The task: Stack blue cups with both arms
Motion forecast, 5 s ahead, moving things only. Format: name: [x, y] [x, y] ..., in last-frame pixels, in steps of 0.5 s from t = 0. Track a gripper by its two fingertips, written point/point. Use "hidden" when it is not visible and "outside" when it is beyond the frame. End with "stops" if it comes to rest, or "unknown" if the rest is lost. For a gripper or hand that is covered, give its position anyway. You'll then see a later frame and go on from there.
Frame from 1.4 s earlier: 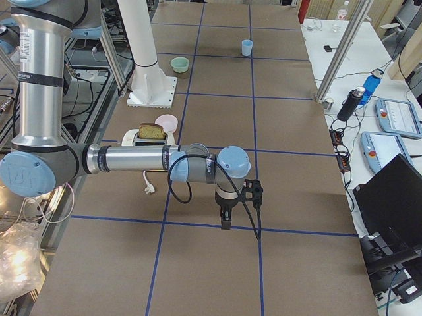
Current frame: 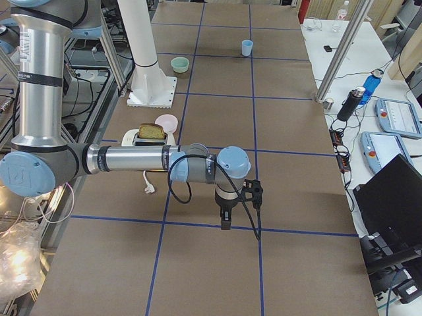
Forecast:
light blue cup: [247, 48] [247, 48] [247, 48] [247, 48] [247, 48] [247, 48] [247, 48] [247, 49] [242, 59] [237, 69] [233, 77]
robot's left gripper: outside outside outside outside [252, 16]/[248, 20] [249, 34]/[247, 40] [249, 40]/[248, 44] [249, 41]/[249, 41] [251, 41]/[251, 41] [239, 61]/[239, 61] [229, 79]/[229, 79]
robot's right gripper: [225, 202]/[225, 225] [239, 186]/[242, 209] [252, 168]/[257, 190] [257, 159]/[267, 179] [255, 157]/[265, 175] stops

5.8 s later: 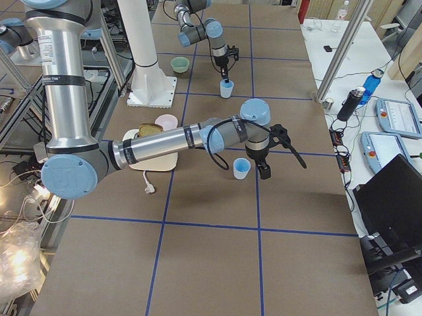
light blue cup: [241, 169] [241, 169] [241, 169] [241, 169] [241, 169] [241, 169] [242, 167] [245, 158] [248, 148] [254, 106] [240, 86]
robot's left gripper: [228, 82]/[228, 83] [227, 81]/[227, 83] [240, 57]/[237, 64] [256, 19]/[252, 25] outside/[252, 5] outside/[249, 2] stops
robot's right gripper: [254, 159]/[263, 177] [254, 159]/[264, 178] [254, 160]/[264, 178] [250, 159]/[259, 177] [243, 159]/[251, 176] [242, 166]/[249, 183] [241, 166]/[248, 181] [243, 172]/[244, 173] [252, 148]/[252, 148] [255, 108]/[255, 109] [239, 87]/[238, 87]

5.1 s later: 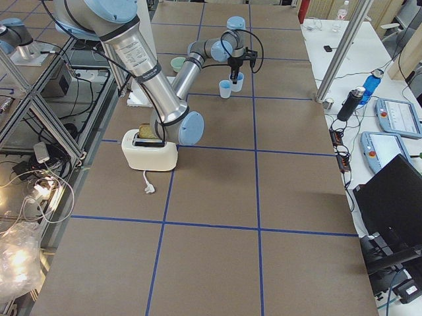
light blue cup: [237, 82] [230, 75] [228, 79] [226, 84] stops
robot's left gripper: outside/[246, 3] outside/[246, 3] outside/[246, 3] outside/[246, 3] outside/[245, 3] outside/[243, 4] outside/[239, 5] outside/[239, 4] outside/[238, 4] stops
robot's right gripper: [235, 84]/[235, 84] [227, 75]/[227, 75] [225, 78]/[225, 79] [223, 82]/[223, 83] [229, 77]/[226, 85] [248, 80]/[245, 91] [261, 123]/[266, 137] [248, 175]/[255, 193] [226, 204]/[230, 226] stops

